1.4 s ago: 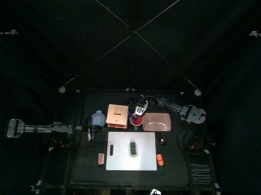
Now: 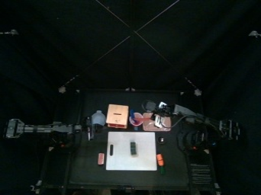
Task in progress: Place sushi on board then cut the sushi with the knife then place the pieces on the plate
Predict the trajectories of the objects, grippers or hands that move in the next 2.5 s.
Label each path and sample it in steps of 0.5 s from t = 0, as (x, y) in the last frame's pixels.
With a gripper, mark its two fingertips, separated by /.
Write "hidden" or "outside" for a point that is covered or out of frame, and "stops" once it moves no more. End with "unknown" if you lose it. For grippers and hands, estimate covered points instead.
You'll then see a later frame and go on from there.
red plastic knife: (143, 119) (142, 127) (142, 135) (140, 140) (138, 140) (137, 141)
left gripper: (102, 129)/(102, 127) (108, 135)/(108, 129) (114, 140)/(114, 132) (119, 144)/(119, 135) (122, 145)/(122, 136) (124, 146)/(124, 137)
right gripper: (150, 119)/(150, 117) (149, 127)/(149, 125) (148, 135)/(148, 133) (146, 140)/(146, 138) (144, 140)/(144, 138) (142, 141)/(142, 139)

